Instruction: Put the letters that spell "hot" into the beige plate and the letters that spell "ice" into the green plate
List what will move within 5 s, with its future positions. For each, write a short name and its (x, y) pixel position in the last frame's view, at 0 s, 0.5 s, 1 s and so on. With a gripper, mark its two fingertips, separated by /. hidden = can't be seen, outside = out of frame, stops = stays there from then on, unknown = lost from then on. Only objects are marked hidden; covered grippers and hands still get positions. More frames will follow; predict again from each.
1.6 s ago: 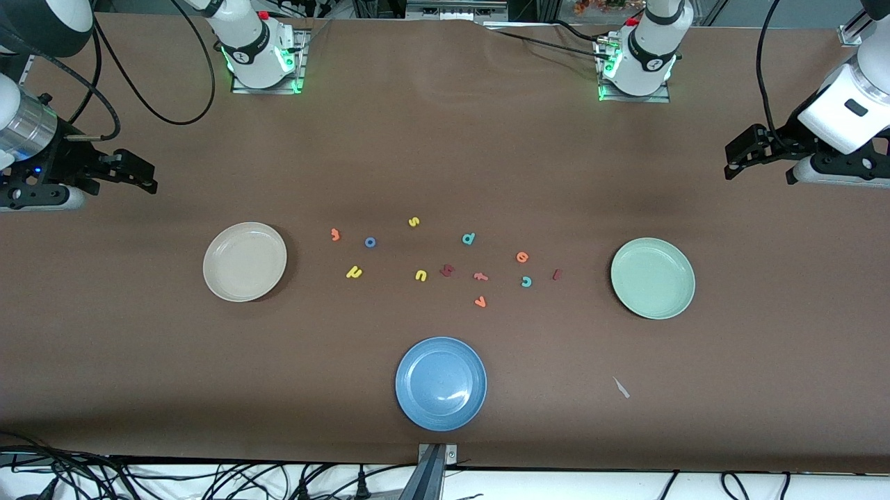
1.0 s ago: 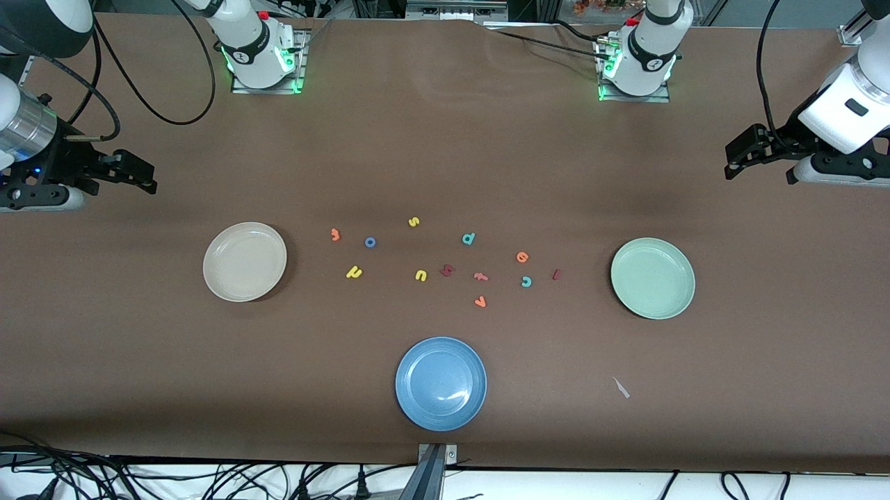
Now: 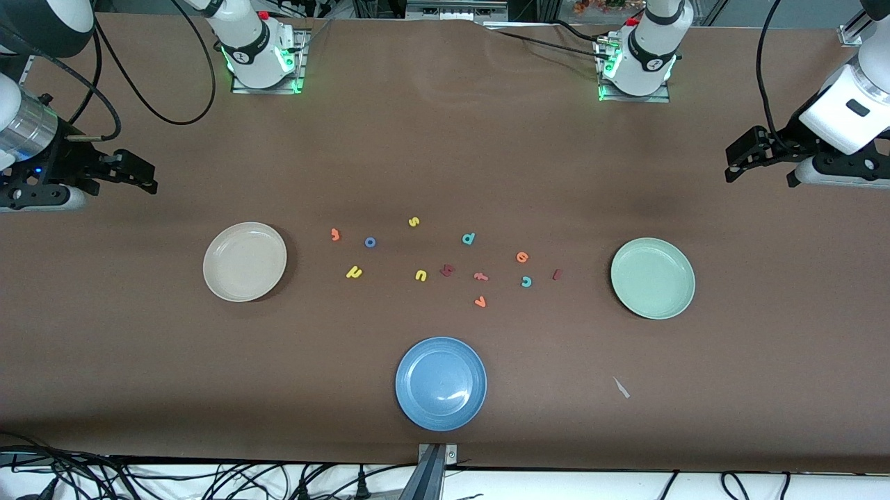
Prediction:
robot's left gripper: (728, 177)/(785, 182) (728, 178)/(784, 183) (726, 182)/(782, 186) (722, 182)/(778, 187) (722, 182)/(778, 187) (717, 183)/(772, 188) (716, 184)/(771, 189) stops

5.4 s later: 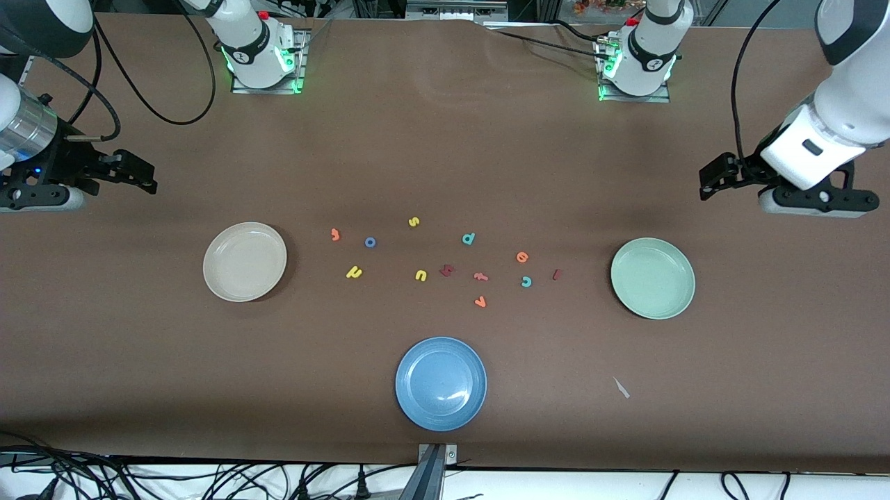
robot's left gripper: (702, 196)/(755, 199) (664, 213)/(713, 219) (612, 247)/(657, 257) (563, 262)/(602, 275) (530, 274)/(567, 280) (524, 281)/(549, 285) (510, 276)/(533, 280) (515, 278)/(534, 281) (522, 280)/(530, 281) (568, 278)/(577, 279) (632, 279)/(640, 281)
robot's right gripper: (101, 190)/(153, 189) (106, 192)/(158, 190) (164, 204)/(213, 197) (230, 227)/(275, 216) (276, 232)/(317, 226) (304, 238)/(342, 231) (317, 241)/(353, 233) (317, 243)/(352, 233) (318, 243)/(352, 234) (318, 242)/(350, 232) (320, 242)/(341, 236)

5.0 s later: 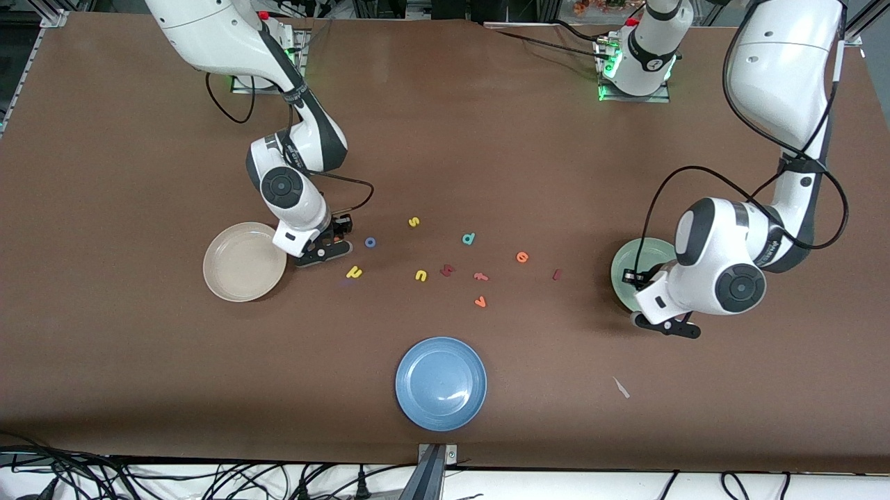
robot's left gripper: (632, 279)/(640, 281) (637, 278)/(645, 280) (628, 275)/(646, 279) (595, 263)/(630, 277) (555, 255)/(580, 269) (550, 263)/(573, 277) (548, 267)/(563, 275) (555, 271)/(558, 273) (599, 272)/(601, 273) (651, 270)/(654, 272) (651, 259)/(662, 265)
robot's right gripper: (320, 242)/(341, 236) (326, 241)/(335, 238) (328, 241)/(335, 239) (289, 250)/(296, 247) (253, 263)/(261, 260) (264, 262)/(287, 252) (296, 249)/(332, 244) (337, 240)/(372, 242) (349, 241)/(383, 243) (351, 243)/(382, 245) (357, 241)/(383, 244)

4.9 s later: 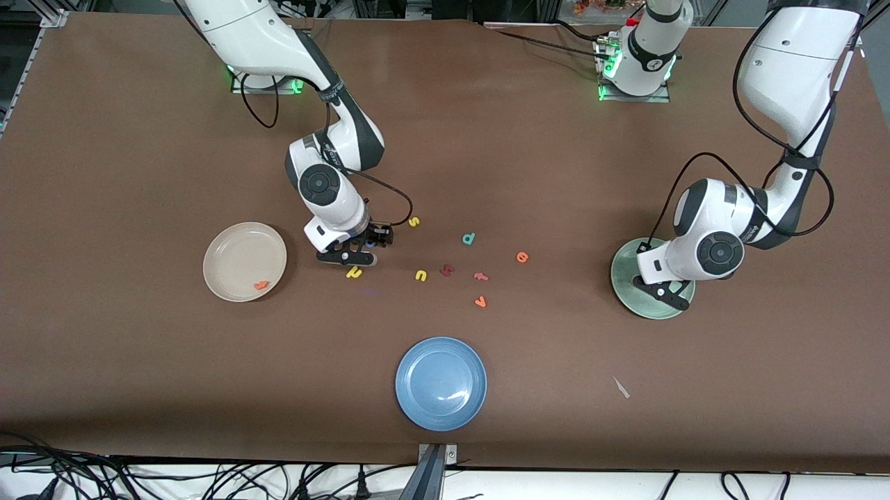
robot's left gripper: (651, 261)/(655, 263) (641, 254)/(668, 271) (587, 242)/(621, 263) (518, 238)/(551, 256) (514, 248)/(536, 260) (512, 249)/(532, 259) (513, 249)/(532, 259) (514, 250)/(531, 259) (518, 257)/(527, 261) (534, 262)/(543, 266) (600, 273)/(610, 278)
robot's right gripper: (356, 242)/(383, 244) (358, 243)/(380, 244) (360, 244)/(379, 246) (362, 245)/(378, 246) (362, 245)/(376, 246) (363, 245)/(375, 247) (365, 245)/(375, 246) (366, 245)/(376, 246) (343, 251)/(353, 250) (298, 261)/(309, 258) (263, 269)/(274, 264)

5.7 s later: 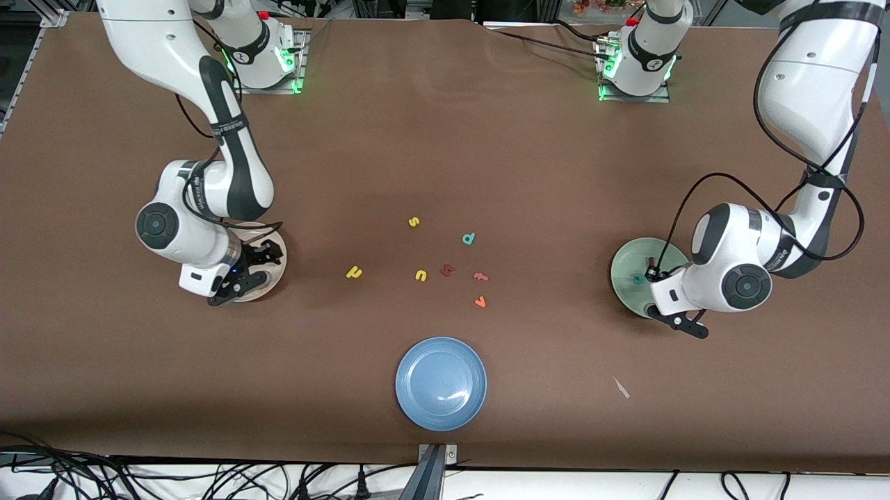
robot's left gripper: (656, 280)/(665, 284) (650, 272)/(666, 279) (656, 281)/(694, 297) (686, 283)/(735, 302) (710, 253)/(764, 272) (722, 215)/(779, 230) (723, 193)/(781, 206) (733, 174)/(791, 187) (732, 172)/(790, 185) (736, 173)/(794, 185) (740, 162)/(796, 174)
robot's right gripper: (248, 275)/(277, 262) (297, 262)/(335, 262) (321, 270)/(356, 281) (334, 274)/(366, 290) (344, 269)/(374, 285) (345, 268)/(368, 281) (353, 274)/(363, 279) (346, 273)/(355, 277) (285, 270)/(296, 269) (259, 272)/(268, 269) (252, 273)/(285, 266)

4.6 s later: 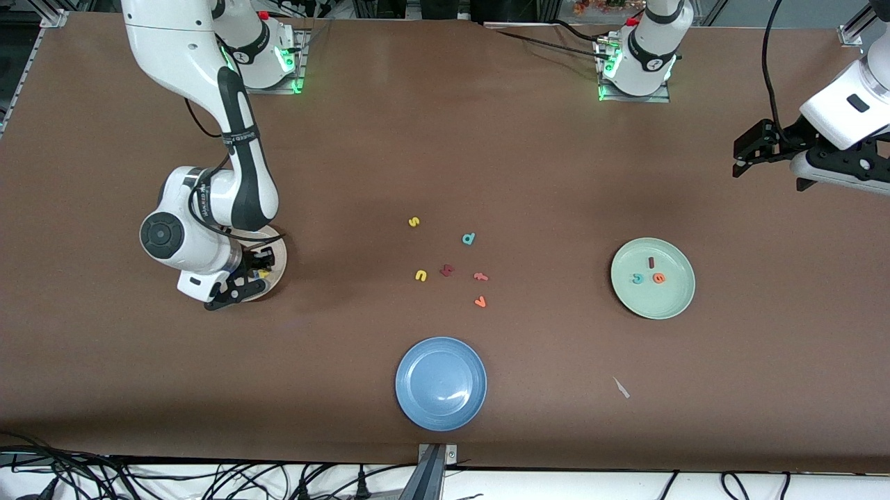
robot's right gripper: (253, 273)/(267, 268) (254, 272)/(291, 265) (262, 269)/(300, 262) (270, 264)/(309, 257) (229, 262)/(270, 251) (178, 229)/(223, 219) (129, 207)/(178, 199) (101, 184)/(149, 188) (101, 172)/(150, 176) (90, 175)/(141, 175) (80, 180)/(135, 178)

